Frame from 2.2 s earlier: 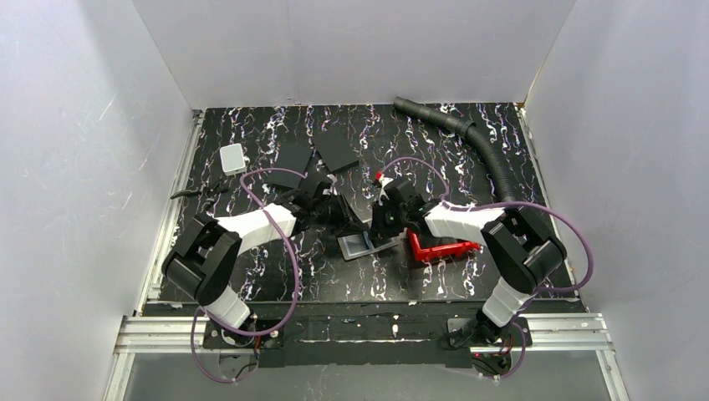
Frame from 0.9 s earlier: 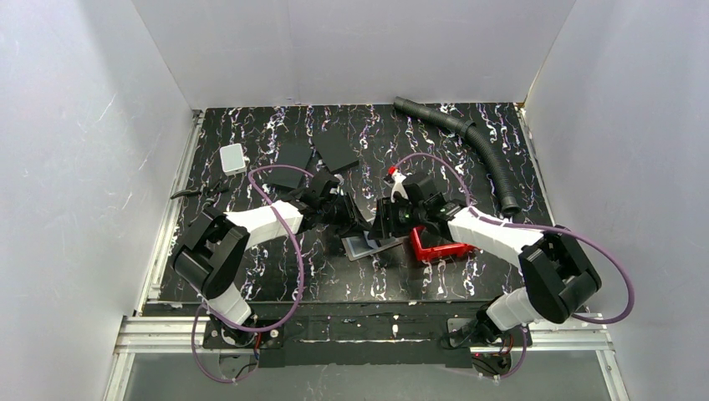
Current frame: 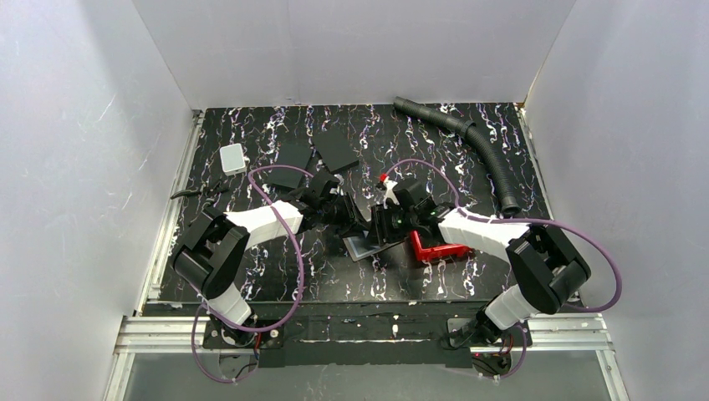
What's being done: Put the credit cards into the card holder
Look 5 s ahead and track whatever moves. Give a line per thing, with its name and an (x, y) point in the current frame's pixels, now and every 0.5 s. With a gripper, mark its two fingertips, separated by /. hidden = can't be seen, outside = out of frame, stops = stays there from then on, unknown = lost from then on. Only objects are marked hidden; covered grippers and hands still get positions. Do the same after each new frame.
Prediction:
robot's left gripper: (365, 232)/(371, 229) (365, 233)/(371, 229) (365, 233)/(372, 229) (365, 233)/(372, 229) (364, 233)/(372, 228) (362, 234)/(375, 225) (358, 233)/(371, 227) (365, 240)/(371, 237) (355, 244)/(365, 241) (361, 235)/(373, 232) (377, 232)/(390, 227)
robot's right gripper: (366, 242)/(374, 240) (370, 238)/(371, 238) (367, 236)/(372, 235) (369, 237)/(371, 237) (373, 236)/(373, 236) (381, 230)/(381, 230) (390, 221)/(390, 221) (397, 219)/(397, 219) (393, 207)/(404, 204) (457, 215)/(470, 218) (446, 220)/(464, 226)

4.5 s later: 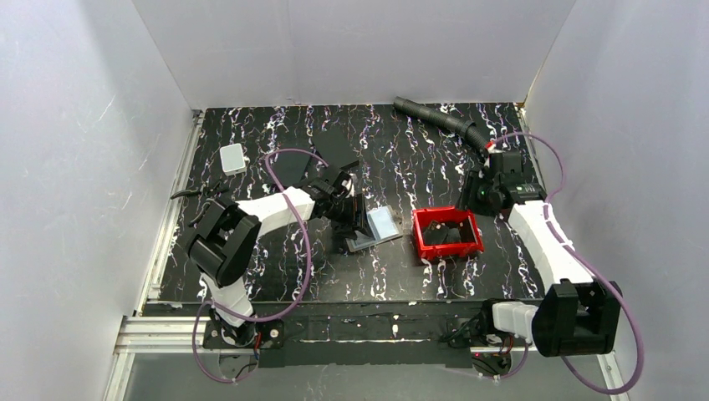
black credit card: (436, 234) (436, 234) (436, 234) (436, 233) (436, 233) (435, 234) (433, 236) (439, 228) (445, 219) (443, 211) (428, 205)
robot's left gripper: (358, 237)/(371, 235) (377, 232)/(389, 227) (375, 233)/(389, 228) (375, 234)/(390, 229) (378, 233)/(393, 228) (379, 233)/(393, 227) (379, 233)/(393, 227) (379, 233)/(394, 227) (384, 226)/(400, 218) (398, 207)/(413, 200) (420, 201)/(426, 197)
robot's right gripper: (456, 206)/(470, 209) (447, 220)/(464, 225) (441, 222)/(459, 227) (437, 214)/(453, 217) (433, 220)/(445, 223) (435, 222)/(438, 223) (433, 226)/(438, 227) (433, 225)/(433, 225) (451, 211)/(451, 211) (451, 193)/(451, 193) (435, 187)/(435, 187)

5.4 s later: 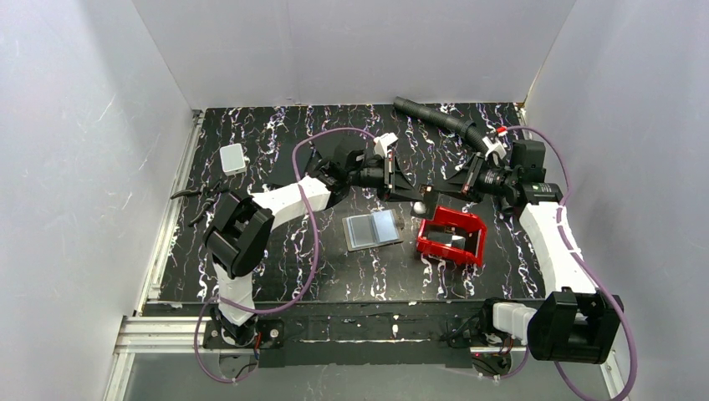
black credit card: (424, 203) (423, 199) (420, 181) (419, 175) (415, 176) (416, 176) (417, 189) (424, 203) (432, 212) (436, 217) (438, 219)
robot's left gripper: (423, 199)/(423, 198) (421, 194)/(421, 194) (416, 177)/(416, 176) (415, 173)/(415, 172) (414, 172)/(414, 171) (412, 171)/(412, 171) (412, 183)/(412, 182) (417, 195)/(418, 192) (428, 208)/(429, 206) (431, 210)/(431, 209) (432, 214)/(432, 214)
robot's right gripper: (435, 187)/(435, 187) (437, 191)/(443, 196) (428, 189)/(428, 190) (428, 183)/(428, 184) (428, 182)/(428, 183) (428, 182)/(428, 182) (429, 192)/(429, 192) (432, 206)/(432, 206) (442, 217)/(442, 217) (446, 222)/(446, 222) (450, 226)/(450, 226)

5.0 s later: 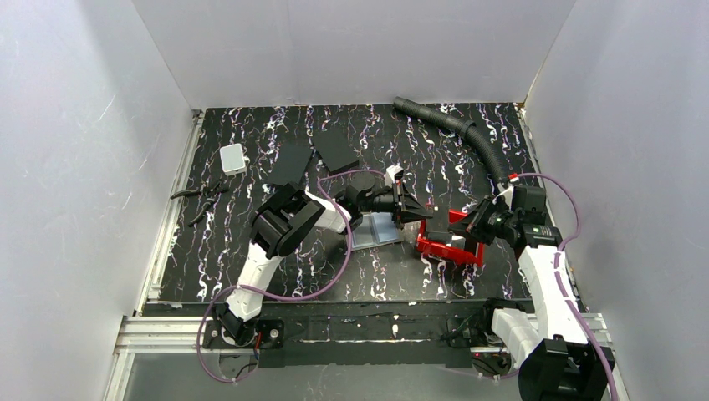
black credit card: (438, 219) (437, 214) (438, 213) (439, 211) (439, 210) (439, 210) (439, 209) (444, 209) (454, 212) (459, 221) (466, 218)
black credit card: hidden hidden hidden hidden (438, 209) (438, 208) (438, 209) (439, 209) (440, 212) (439, 225) (439, 232)
robot's right gripper: (452, 227)/(452, 227) (456, 227)/(456, 228) (450, 222)/(452, 223) (451, 221)/(452, 222) (450, 221)/(450, 221) (451, 221)/(451, 222) (452, 222)/(453, 223) (447, 216)/(448, 217) (446, 220)/(446, 220) (459, 234)/(459, 234) (471, 230)/(471, 230)

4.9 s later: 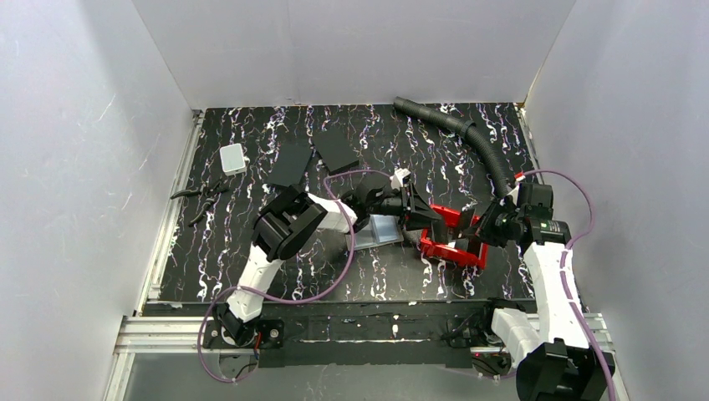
black credit card: (465, 220) (471, 209) (404, 213) (381, 223) (379, 229) (380, 230) (378, 233) (376, 227) stops
robot's left gripper: (437, 225)/(441, 219) (432, 227)/(442, 218) (359, 213)/(368, 207) (356, 238)/(361, 234) (352, 242)/(358, 239) stops
robot's right gripper: (466, 232)/(466, 232) (473, 219)/(473, 219) (405, 215)/(405, 215) (387, 232)/(387, 232) (387, 235)/(387, 235) (389, 234)/(389, 234) (386, 237)/(386, 237) (383, 232)/(383, 232) (381, 226)/(381, 226) (381, 232)/(381, 232) (381, 232)/(381, 232)

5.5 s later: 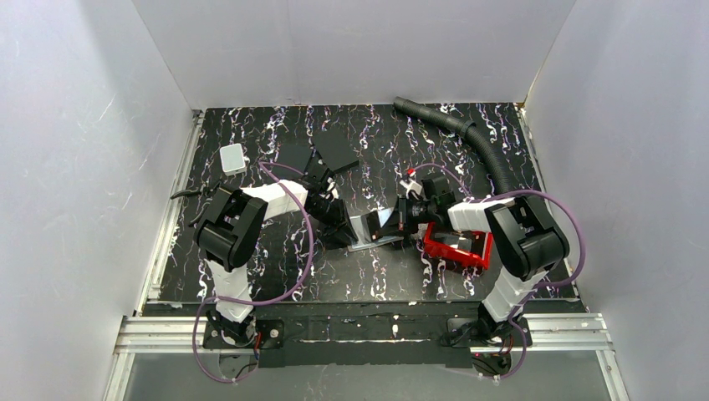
robot's left gripper: (352, 243)/(358, 240) (352, 243)/(359, 239) (350, 243)/(358, 239) (349, 242)/(354, 240) (348, 242)/(354, 240) (348, 242)/(354, 240) (349, 242)/(354, 239) (349, 243)/(355, 240) (347, 242)/(355, 238) (342, 229)/(359, 222) (399, 217)/(414, 214)
robot's right gripper: (379, 233)/(379, 233) (378, 234)/(378, 234) (380, 227)/(386, 228) (380, 220)/(386, 220) (372, 218)/(375, 218) (366, 219)/(370, 219) (370, 228)/(374, 229) (364, 226)/(367, 227) (364, 230)/(368, 231) (397, 195)/(414, 195) (471, 218)/(487, 227)

